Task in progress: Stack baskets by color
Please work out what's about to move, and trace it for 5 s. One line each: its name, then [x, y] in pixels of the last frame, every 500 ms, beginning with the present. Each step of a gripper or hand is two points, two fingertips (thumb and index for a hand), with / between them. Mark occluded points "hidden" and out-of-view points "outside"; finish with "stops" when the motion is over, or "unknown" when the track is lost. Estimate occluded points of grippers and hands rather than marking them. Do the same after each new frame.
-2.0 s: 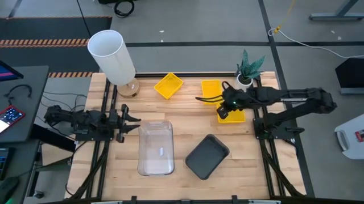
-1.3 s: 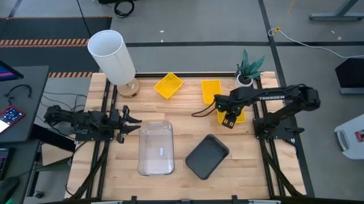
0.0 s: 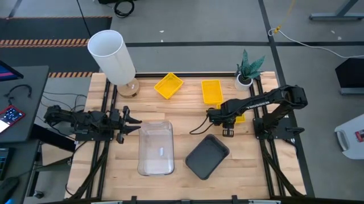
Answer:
yellow plastic basket: [231, 113] [221, 100] [215, 87] [214, 88] [214, 92] stops
robot's right gripper: [227, 126]/[227, 123] [224, 121]/[224, 121] [203, 84]/[203, 84] [208, 89]/[208, 89] [206, 88]/[206, 88] [206, 94]/[208, 93] [202, 90]/[206, 88] [206, 94]/[209, 91] [205, 98]/[208, 96] stops

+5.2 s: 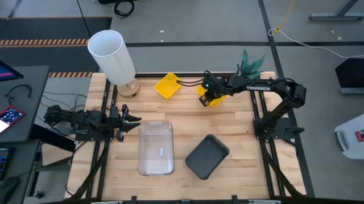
robot's right gripper: [206, 96]/[209, 94] [208, 98]/[208, 98] [210, 96]/[210, 96] [211, 97]/[211, 97] [210, 102]/[211, 101] [200, 98]/[203, 95] [181, 101]/[183, 98] [172, 99]/[173, 94] [171, 99]/[170, 91] [173, 101]/[172, 94] [173, 95]/[173, 94]

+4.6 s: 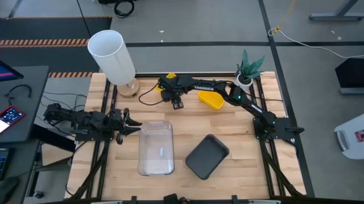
yellow plastic basket: [169, 86] [175, 83] [186, 86] [197, 89] [208, 92] [214, 97] stops
robot's right gripper: [173, 100]/[171, 94] [174, 95]/[174, 95] [175, 93]/[175, 93] [189, 93]/[189, 93] [199, 93]/[199, 93] [205, 100]/[205, 100] [205, 104]/[206, 102] [206, 98]/[208, 96] [211, 100]/[213, 98] [219, 101]/[220, 100] [223, 101]/[225, 99]

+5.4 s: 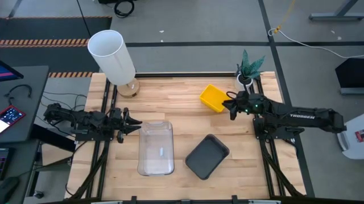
human hand: outside outside outside outside outside outside outside outside outside [0, 203]/[2, 199] [0, 185]/[3, 173]

